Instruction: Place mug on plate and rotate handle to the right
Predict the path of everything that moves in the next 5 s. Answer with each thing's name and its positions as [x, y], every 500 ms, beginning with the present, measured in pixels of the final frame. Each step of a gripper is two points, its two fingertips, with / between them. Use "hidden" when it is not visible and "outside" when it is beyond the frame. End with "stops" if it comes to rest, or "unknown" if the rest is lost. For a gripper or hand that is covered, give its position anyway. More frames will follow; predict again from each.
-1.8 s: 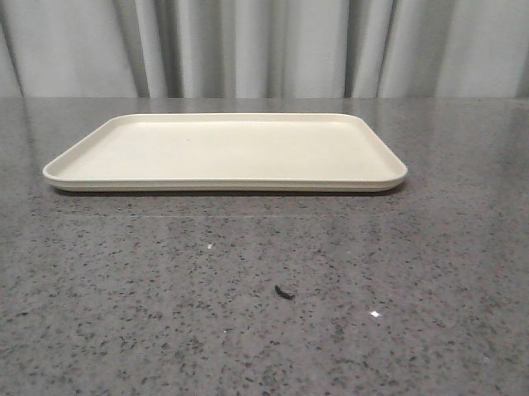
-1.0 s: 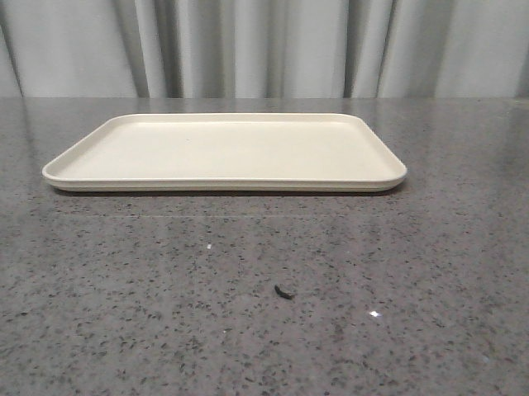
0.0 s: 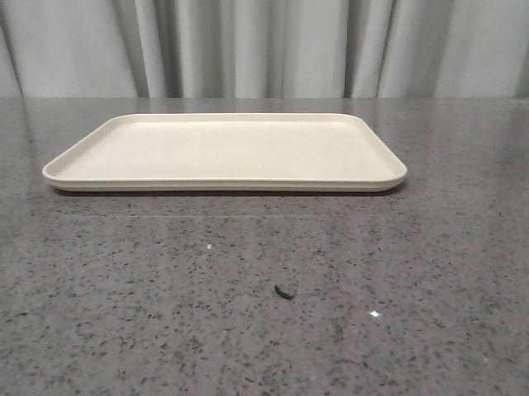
white smiley mug with black handle: hidden hidden [97, 19] [220, 74] [223, 92] [226, 110] [226, 116] stops
left gripper: outside outside outside [192, 47]/[181, 50] [198, 62]/[185, 66] [203, 76]/[190, 81] outside outside outside outside outside

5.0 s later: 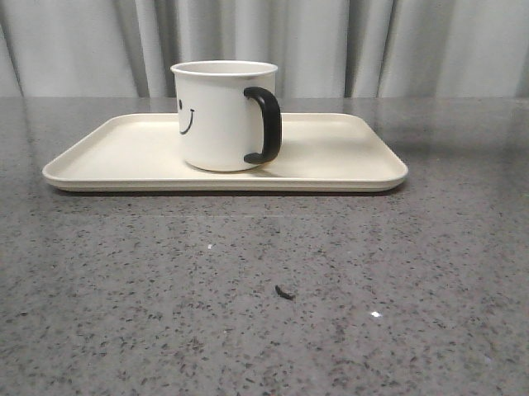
white smiley mug with black handle: [226, 116] [226, 116] [226, 116] [231, 114] [229, 95] hidden hidden hidden [247, 70] [246, 100] [246, 116]
right gripper: outside outside [238, 42]/[293, 68] [244, 81]/[281, 99] [254, 78]/[269, 87] outside outside outside [251, 51]/[259, 54] [248, 81]/[256, 83] [246, 97]/[254, 98]

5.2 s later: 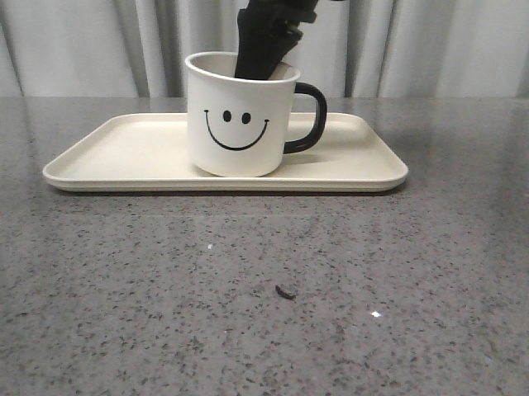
right gripper: [245, 97]/[253, 98] [244, 97]/[252, 98] [243, 97]/[252, 98] [231, 61]/[262, 60] [219, 25]/[271, 23] [212, 4]/[277, 0] outside outside outside outside outside

